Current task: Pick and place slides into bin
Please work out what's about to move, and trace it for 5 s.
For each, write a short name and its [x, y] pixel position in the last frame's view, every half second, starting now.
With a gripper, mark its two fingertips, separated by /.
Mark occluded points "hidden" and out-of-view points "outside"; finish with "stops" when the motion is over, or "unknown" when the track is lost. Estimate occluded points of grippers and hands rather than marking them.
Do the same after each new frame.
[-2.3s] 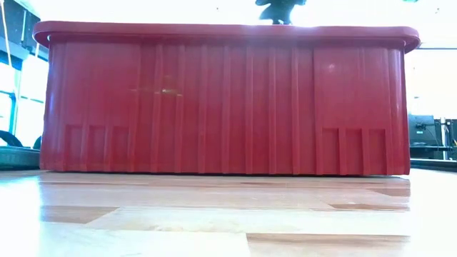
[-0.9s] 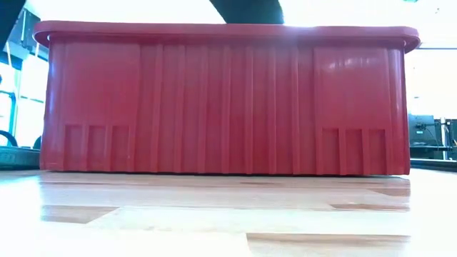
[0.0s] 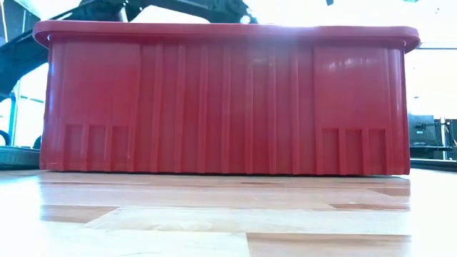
red plastic bin: [226, 100] [226, 100] [226, 100] [226, 100] [226, 100] [226, 100] [226, 100] [226, 100] [227, 99] [235, 94] [248, 94]
left gripper: [239, 96]/[261, 96] [225, 100]/[257, 100] [233, 67]/[257, 64] outside outside outside outside outside outside outside [41, 129]/[10, 141]

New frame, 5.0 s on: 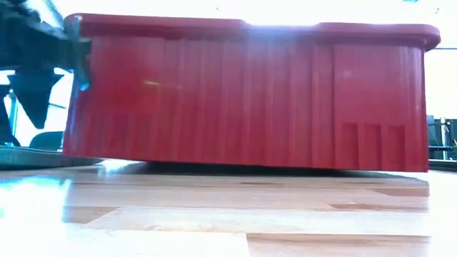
red plastic bin: [248, 94] [255, 96] [261, 98] [266, 100] [266, 100] [266, 100] [271, 99] [277, 98] [281, 97] stops
dark green slide sandal: [39, 153] [38, 154] [37, 154] [36, 154] [35, 155] [34, 155] [26, 143] [16, 129] [9, 118] hidden hidden
left gripper: [41, 129]/[10, 141] outside outside outside outside [50, 154]/[13, 154] outside outside outside outside outside

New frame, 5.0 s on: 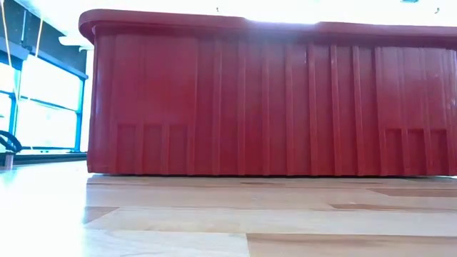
dark green slide sandal: hidden hidden [166, 6] [180, 7] hidden hidden hidden hidden hidden hidden hidden
left gripper: outside outside outside outside outside outside outside outside outside [106, 38]/[89, 43] [109, 57]/[92, 62]

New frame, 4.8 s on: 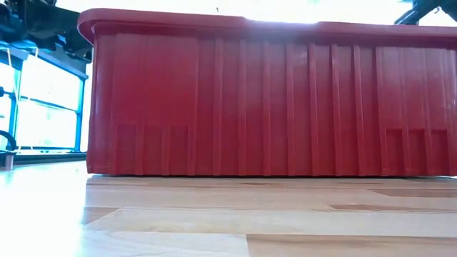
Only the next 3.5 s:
right gripper: [386, 34]/[400, 39] [386, 34]/[400, 39] [386, 34]/[400, 39] [386, 36]/[400, 40] [386, 47]/[401, 51] stops

